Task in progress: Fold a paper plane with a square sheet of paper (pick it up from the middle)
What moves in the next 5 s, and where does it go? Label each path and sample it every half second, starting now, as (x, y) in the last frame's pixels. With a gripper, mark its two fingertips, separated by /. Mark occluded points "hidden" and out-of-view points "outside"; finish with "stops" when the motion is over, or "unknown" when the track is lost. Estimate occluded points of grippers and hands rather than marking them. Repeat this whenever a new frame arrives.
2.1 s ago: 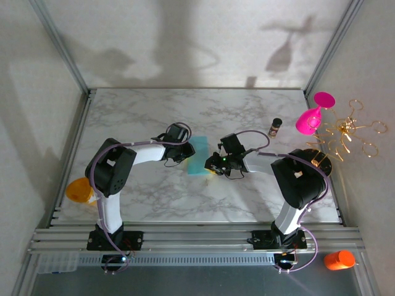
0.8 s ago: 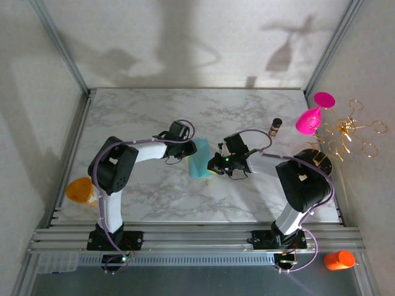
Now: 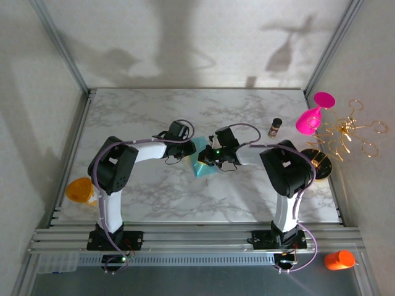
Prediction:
robot's left gripper: (191, 151)/(194, 150) (187, 148)/(189, 147) (187, 148)/(189, 147) (187, 148)/(189, 147) (187, 148)/(189, 147) (187, 148)/(189, 147) (187, 148)/(189, 147) (187, 148)/(189, 147) (187, 148)/(189, 147) (186, 146)/(189, 144) (183, 139)/(185, 138)

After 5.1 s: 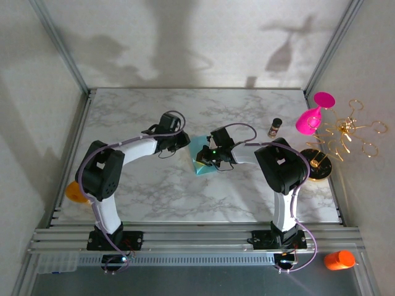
robot's left gripper: (186, 142)/(188, 141) (196, 153)/(196, 153) (194, 154)/(194, 154) (194, 155)/(194, 155) (194, 155)/(194, 155) (193, 152)/(193, 152) (192, 160)/(192, 160) (192, 158)/(192, 158) stops

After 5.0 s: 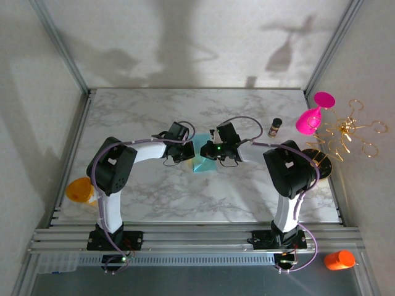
robot's left gripper: (192, 156)/(192, 156) (192, 155)/(193, 155) (196, 151)/(197, 151) (201, 161)/(202, 160) (198, 165)/(198, 165) (197, 165)/(197, 165) (198, 163)/(199, 163) (197, 166)/(197, 166) stops

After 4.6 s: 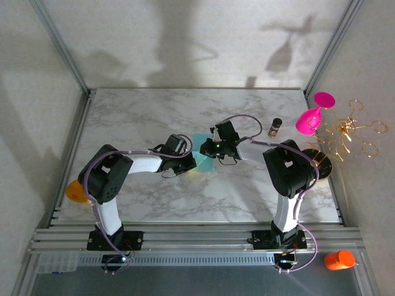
robot's right gripper: (200, 152)/(201, 152) (198, 159)/(199, 159) (198, 159)/(199, 160) (198, 159)/(199, 160) (199, 159)/(199, 160) (199, 159)/(199, 160) (198, 159)/(199, 159) (199, 156)/(199, 156) (198, 162)/(199, 162) (210, 154)/(210, 154) (215, 147)/(215, 147)

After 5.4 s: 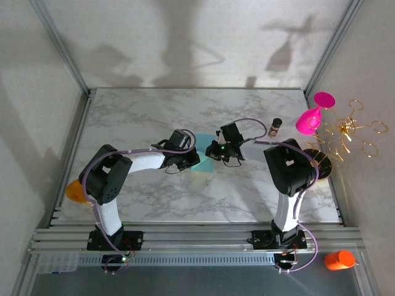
robot's left gripper: (199, 162)/(199, 162) (203, 160)/(203, 160) (200, 163)/(201, 163) (191, 169)/(191, 169) (198, 151)/(198, 151) (195, 153)/(195, 153) (195, 163)/(195, 163) stops
robot's right gripper: (206, 155)/(206, 155) (206, 157)/(206, 157) (206, 157)/(206, 157) (205, 157)/(205, 157) (204, 148)/(207, 150) (207, 151)/(213, 155) (207, 154)/(212, 159) (206, 157)/(212, 162) (205, 157)/(210, 161) (203, 159)/(206, 162) (203, 162)/(204, 163)

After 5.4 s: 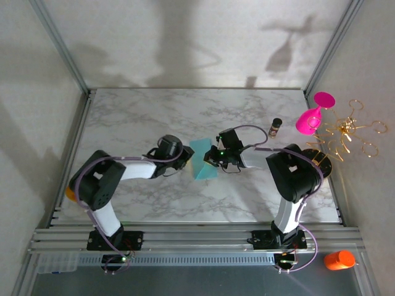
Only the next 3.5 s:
light blue folded paper: (203, 158) (200, 140) (199, 136) (196, 134) (190, 131) (176, 128) (170, 145) (169, 147)
robot's left gripper: (190, 156)/(193, 153) (182, 148)/(191, 136) (193, 149)/(198, 141) (196, 144)/(197, 142) (189, 140)/(189, 139) (171, 139)/(172, 139) (183, 152)/(194, 152) (143, 145)/(156, 135)
robot's right gripper: (205, 160)/(205, 160) (204, 138)/(204, 138) (201, 136)/(201, 136) (202, 135)/(202, 136) (212, 133)/(221, 139) (224, 129)/(236, 134) (229, 133)/(240, 139) (188, 149)/(194, 151)

